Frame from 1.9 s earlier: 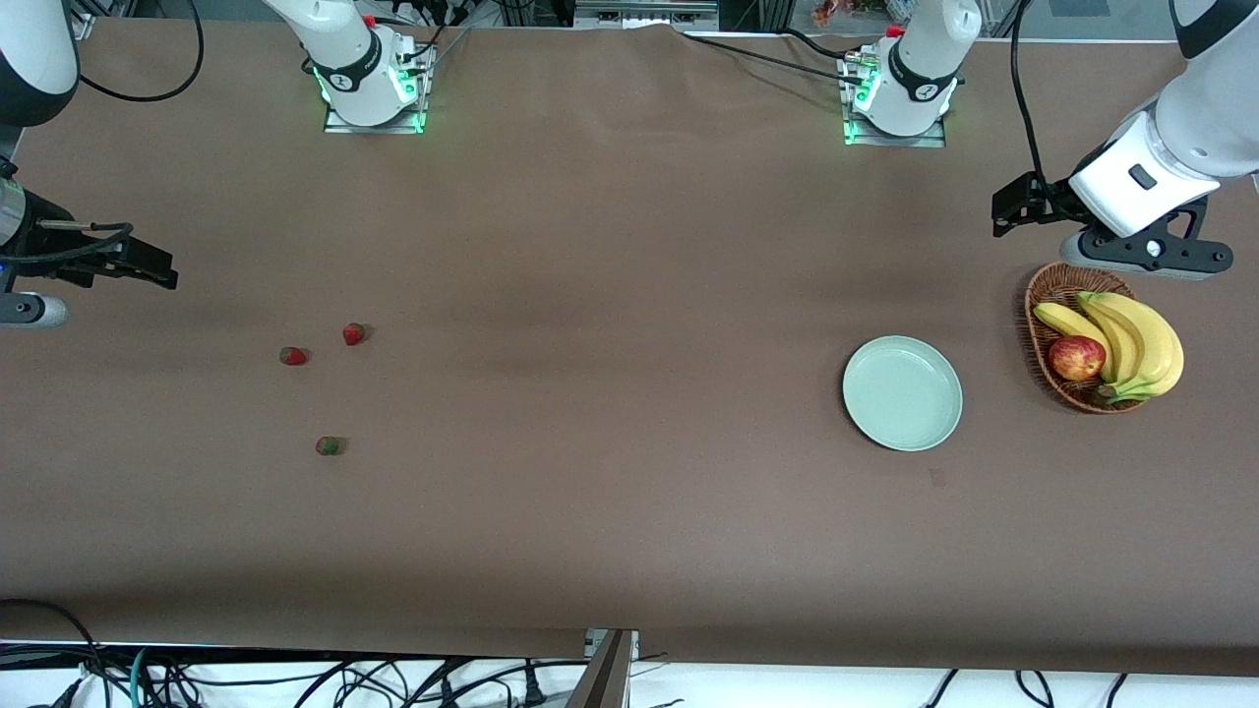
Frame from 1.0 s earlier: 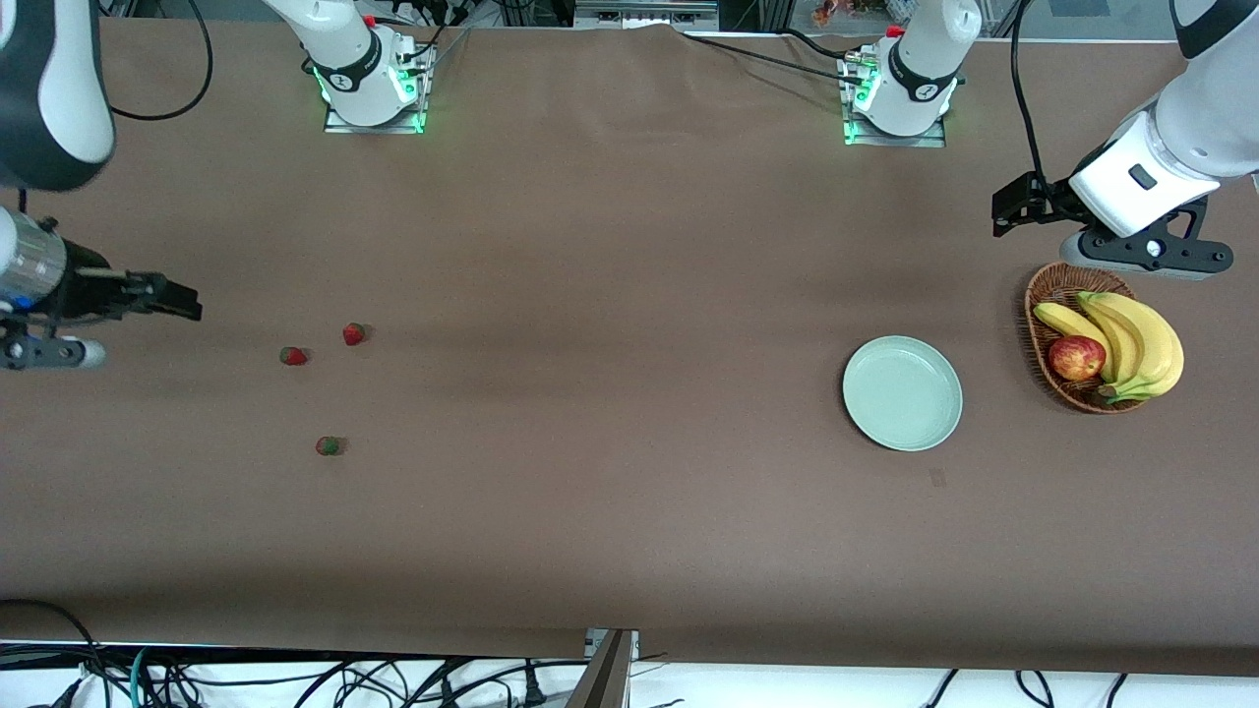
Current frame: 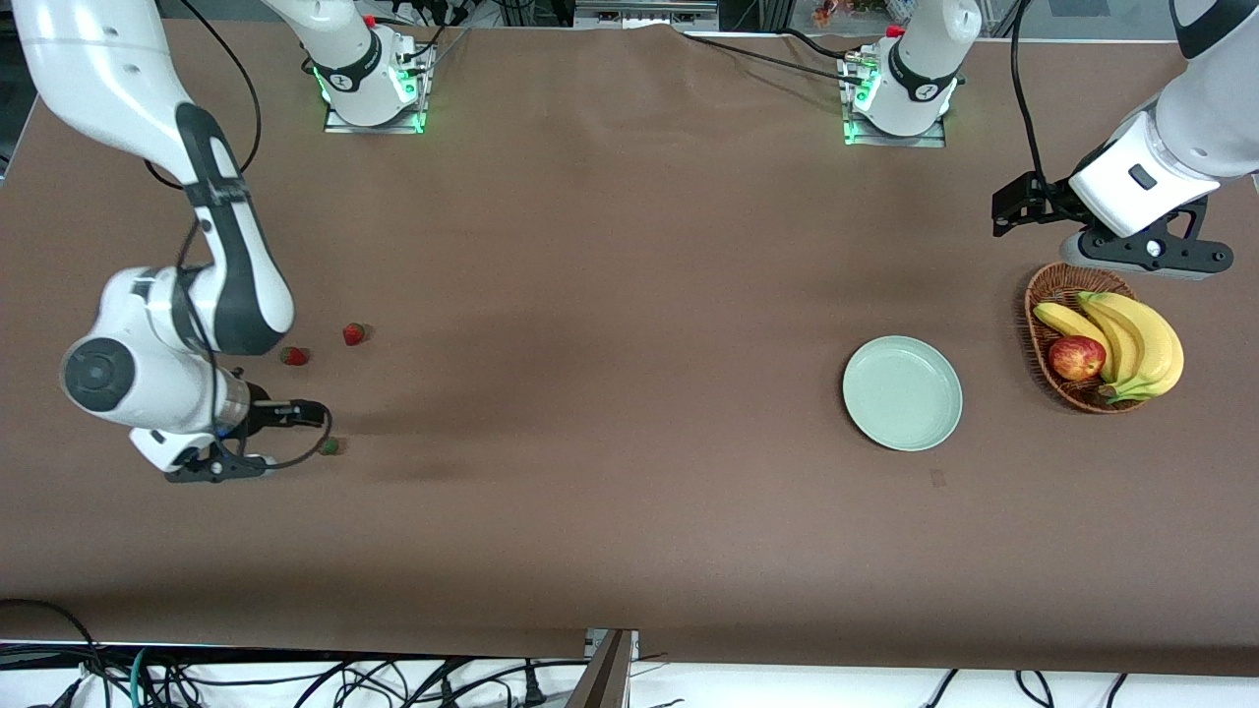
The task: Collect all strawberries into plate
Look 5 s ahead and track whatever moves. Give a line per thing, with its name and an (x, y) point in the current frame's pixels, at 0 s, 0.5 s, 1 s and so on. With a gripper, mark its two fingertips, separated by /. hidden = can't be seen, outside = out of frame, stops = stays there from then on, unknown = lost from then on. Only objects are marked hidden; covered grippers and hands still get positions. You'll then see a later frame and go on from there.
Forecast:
strawberry with green top: (328, 446) (328, 446) (328, 446) (328, 446) hidden hidden hidden hidden hidden hidden (702, 323)
robot's left gripper: (998, 229)/(1077, 238) (998, 229)/(1077, 238) (998, 229)/(1077, 238) (998, 229)/(1077, 238) (998, 229)/(1077, 238) (996, 228)/(1075, 238) (1000, 228)/(1077, 237) (1002, 220)/(1078, 228) (997, 230)/(1071, 237) (965, 227)/(1037, 238) (943, 230)/(1013, 242)
robot's right gripper: (260, 427)/(317, 423) (288, 447)/(341, 443) (293, 448)/(343, 444) (306, 448)/(338, 445) (321, 453)/(340, 451) (457, 441)/(477, 443) (613, 379)/(633, 381) (692, 331)/(712, 330) (692, 332)/(729, 332) (577, 394)/(634, 394) (429, 435)/(488, 435)

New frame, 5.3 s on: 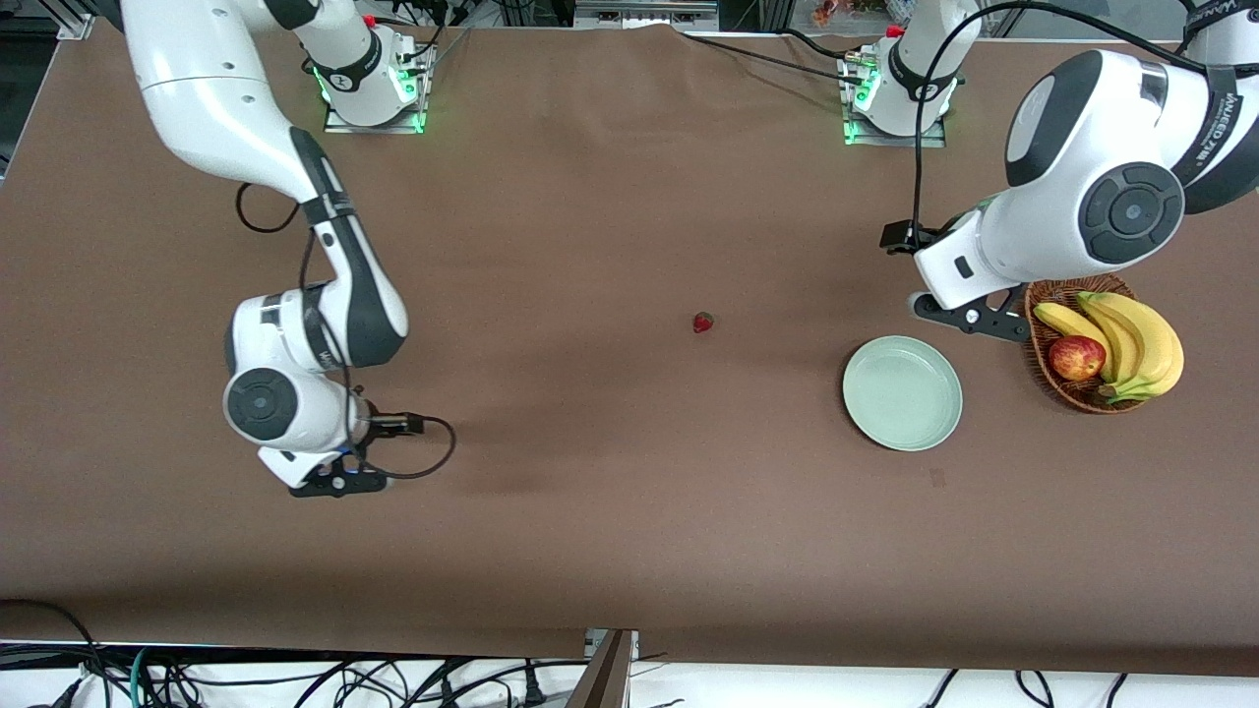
red strawberry: hidden (354, 334) (354, 334) (354, 334) (354, 334) (354, 334) hidden (466, 391) hidden hidden hidden
robot's left gripper: (894, 248)/(960, 264) (856, 269)/(920, 282) (752, 327)/(810, 323) (690, 334)/(741, 330) (677, 325)/(723, 321) (691, 327)/(707, 325) (725, 333)/(742, 332) (843, 362)/(862, 364) (891, 375)/(909, 381) (882, 389)/(906, 399) (890, 369)/(942, 391)
robot's right gripper: (354, 434)/(411, 430) (327, 385)/(380, 381) (325, 352)/(376, 346) (336, 337)/(385, 330) (330, 337)/(373, 331) (344, 338)/(363, 335) (351, 355)/(369, 352) (477, 390)/(496, 391) (618, 377)/(635, 380) (680, 354)/(697, 357) (670, 358)/(715, 368)

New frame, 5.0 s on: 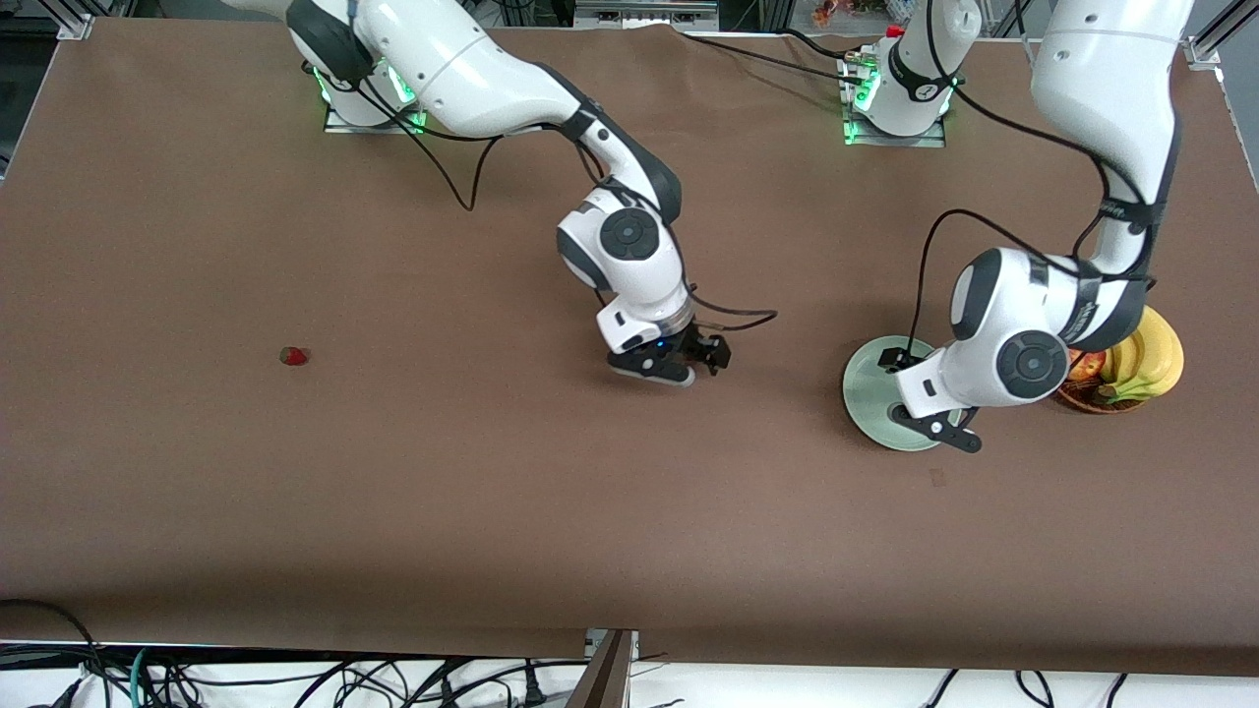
robot's left gripper: (892, 368)/(945, 389) (874, 359)/(927, 365) (762, 367)/(814, 355) (695, 363)/(741, 342) (680, 370)/(721, 349) (683, 365)/(710, 353) (690, 362)/(704, 356) (699, 368)/(703, 366) (685, 365)/(712, 354) (695, 345)/(721, 335) (700, 343)/(716, 337)
robot's right gripper: (662, 362)/(710, 372) (503, 407)/(561, 413) (341, 417)/(399, 415) (279, 398)/(335, 394) (268, 382)/(321, 376) (266, 370)/(317, 362) (279, 366)/(309, 361) (288, 368)/(305, 365) (398, 394)/(415, 394) (496, 396)/(512, 399) (523, 396)/(539, 399)

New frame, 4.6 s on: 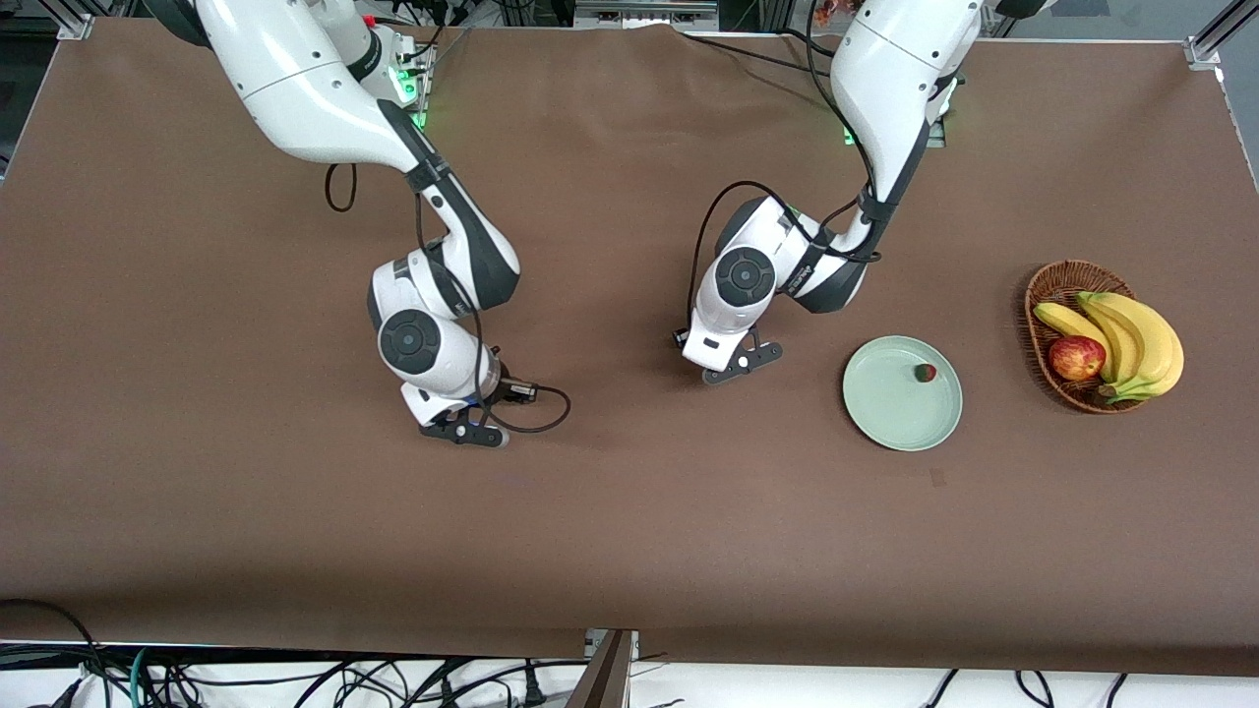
robot's left gripper: (695, 342)/(717, 333) (705, 346)/(721, 340) (795, 362)/(814, 360) (871, 373)/(889, 380) (872, 373)/(911, 393) (854, 363)/(906, 379) (776, 366)/(829, 365) (695, 361)/(744, 348) stops
robot's right gripper: (505, 396)/(521, 399) (522, 397)/(539, 400) (573, 392)/(589, 396) (677, 372)/(693, 377) (691, 366)/(718, 374) (587, 397)/(641, 412) (367, 409)/(430, 415) (159, 361)/(235, 356) (93, 283)/(176, 281) (68, 257)/(153, 258) (79, 250)/(162, 254)

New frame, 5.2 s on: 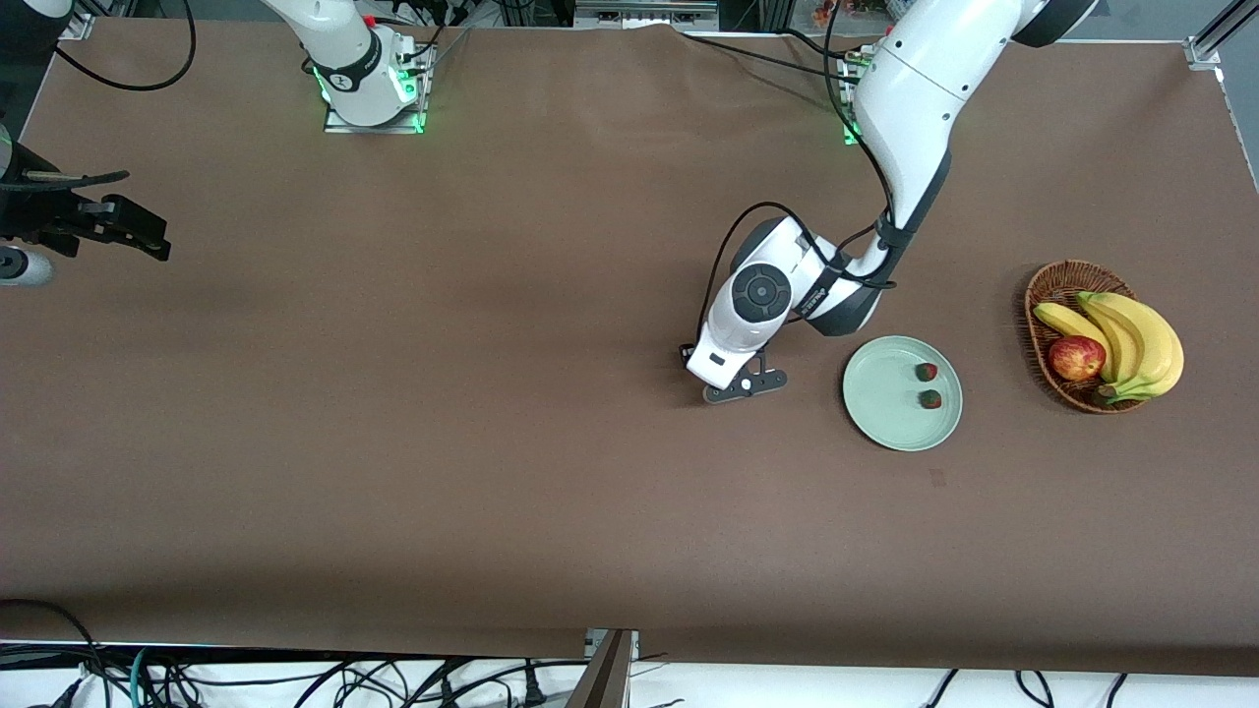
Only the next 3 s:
robot's left gripper: (696, 363)/(730, 355) (697, 361)/(718, 357) (732, 379)/(754, 377) (828, 385)/(850, 392) (852, 392)/(882, 407) (885, 387)/(942, 414) (992, 320)/(1069, 340)

